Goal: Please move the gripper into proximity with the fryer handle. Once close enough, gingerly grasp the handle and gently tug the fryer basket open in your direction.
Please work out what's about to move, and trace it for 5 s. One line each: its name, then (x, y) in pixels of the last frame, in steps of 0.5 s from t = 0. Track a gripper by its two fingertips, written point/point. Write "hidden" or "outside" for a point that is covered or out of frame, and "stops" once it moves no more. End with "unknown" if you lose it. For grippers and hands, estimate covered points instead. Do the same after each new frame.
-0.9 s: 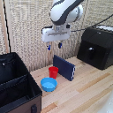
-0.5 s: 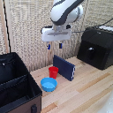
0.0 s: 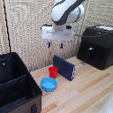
gripper: (61, 48)/(50, 47) (63, 48)/(53, 46) (64, 47)/(54, 45) (66, 46)/(57, 43) (71, 50)/(63, 47) (79, 52)/(72, 48) (85, 52)/(79, 49) (88, 52)/(82, 49) (92, 53)/(86, 49) (93, 53)/(87, 49) (93, 53)/(90, 51)

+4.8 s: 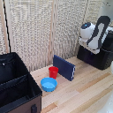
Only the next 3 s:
black air fryer basket: (93, 55) (93, 55) (92, 55) (90, 56) (88, 58) (86, 60) (84, 61)
gripper: (93, 54)/(88, 50) (93, 53)/(90, 52) (91, 55)/(87, 54) (88, 57)/(84, 56) (82, 59)/(79, 58) (74, 64)/(71, 62) (75, 62)/(69, 59)

